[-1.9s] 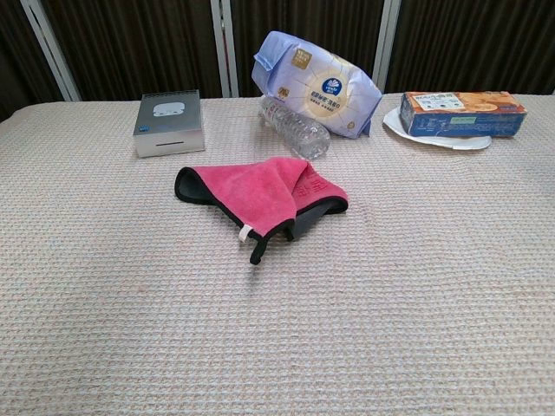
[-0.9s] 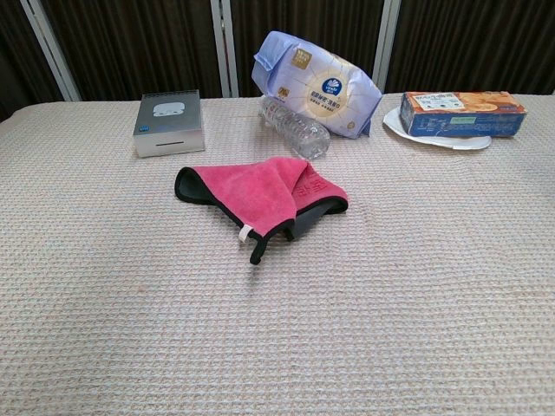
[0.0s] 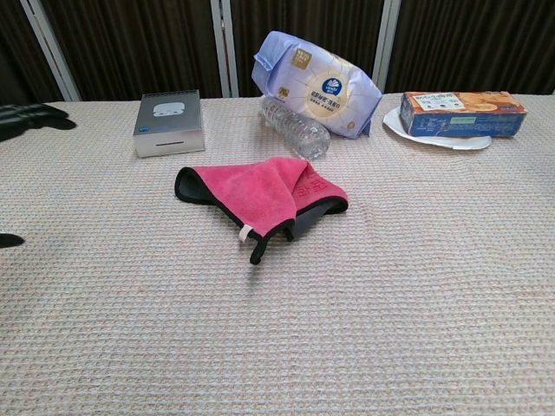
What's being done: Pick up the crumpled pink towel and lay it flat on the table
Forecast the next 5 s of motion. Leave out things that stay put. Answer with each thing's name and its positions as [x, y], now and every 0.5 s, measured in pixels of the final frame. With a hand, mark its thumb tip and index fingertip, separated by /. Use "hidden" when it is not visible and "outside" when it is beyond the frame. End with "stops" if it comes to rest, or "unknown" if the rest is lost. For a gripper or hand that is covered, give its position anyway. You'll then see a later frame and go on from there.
pink towel with black trim: [264, 195] [264, 195] [264, 195] [264, 195] [264, 194] [265, 192] [265, 191] [265, 190] [268, 189] [278, 174] [318, 144]
left robot hand: [23, 241]/[75, 126] [158, 250]/[208, 151] [201, 250]/[249, 161] [243, 250]/[287, 166] [267, 245]/[307, 169] [263, 227]/[289, 181] [262, 216]/[274, 194] [265, 208]/[269, 198] [266, 182]/[270, 177] [301, 109]/[305, 101] [343, 38]/[349, 28]

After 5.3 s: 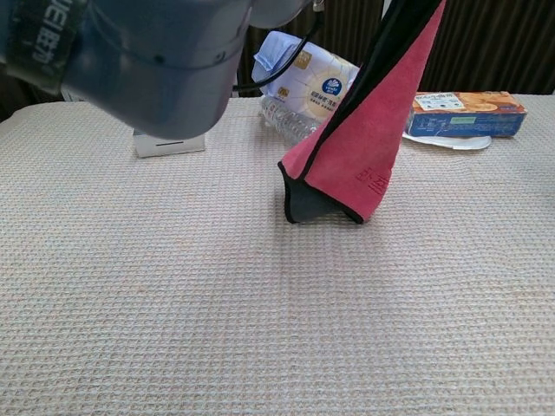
pink towel with black trim: [363, 126] [429, 100] [416, 73] [396, 93] [416, 93] [474, 92] [412, 101] [402, 109] [404, 111] [423, 104] [436, 100]
right robot hand: outside outside outside outside outside outside outside outside outside [496, 171]/[492, 91] [471, 176]/[470, 101]

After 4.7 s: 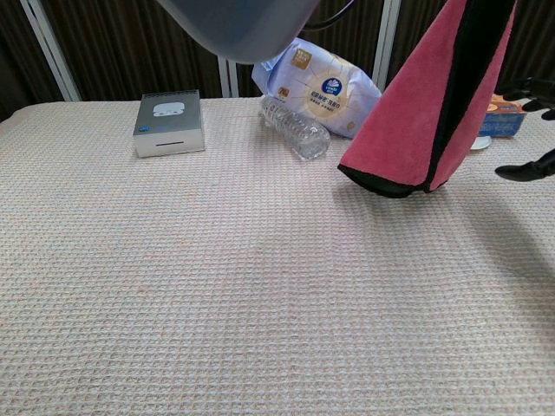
pink towel with black trim: [435, 100] [436, 100] [439, 100] [441, 99] [435, 101] [432, 99] [436, 105] [443, 106] [447, 104] [453, 96] [448, 91]
right robot hand: [496, 171]/[492, 91] [454, 180]/[455, 108] [434, 192]/[441, 128] [423, 198]/[431, 134] [417, 191]/[429, 132] [419, 193]/[430, 136] [410, 197]/[424, 142] [414, 183]/[425, 129] [427, 174]/[435, 119] [451, 166]/[464, 111] [465, 155]/[476, 108]

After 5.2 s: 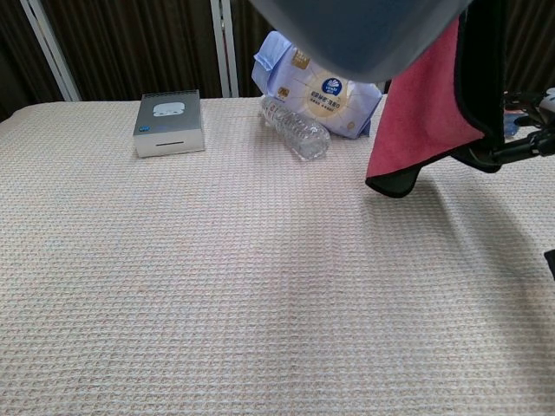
pink towel with black trim: [445, 90] [441, 85] [446, 90] [445, 94] [434, 94] [406, 87] [355, 93] [346, 98] [346, 91] [356, 100] [362, 131]
left robot hand: outside outside outside outside outside outside outside outside outside [269, 6]/[273, 0] [223, 78]/[228, 68]
right robot hand: [469, 151]/[478, 107] [483, 153]/[487, 124] [500, 146]/[503, 132] [503, 141]/[508, 131] [506, 129]/[511, 119] [522, 68]/[525, 54] [483, 59]/[486, 39] [453, 48]/[458, 27] [428, 27]/[433, 8] [451, 42]/[460, 21] [499, 111]/[504, 87]

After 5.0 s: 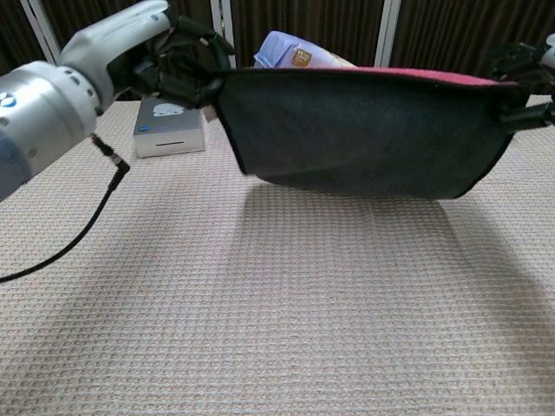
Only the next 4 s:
pink towel with black trim: [362, 133] [355, 188] [354, 224] [355, 245] [358, 263] [363, 282] [368, 298] stops
left robot hand: [220, 83]/[225, 73] [182, 162]/[186, 154] [171, 217]/[176, 211] [180, 259]/[185, 252] [184, 300]/[191, 288] [164, 328]/[186, 280] [120, 303]/[160, 197] [19, 226]/[54, 110] outside
right robot hand: [502, 115]/[506, 92] [516, 187]/[506, 162] [523, 236]/[509, 212] [513, 276]/[498, 253] [509, 304]/[491, 280] [508, 329]/[475, 275] [526, 334]/[490, 225] [553, 290]/[544, 183] outside

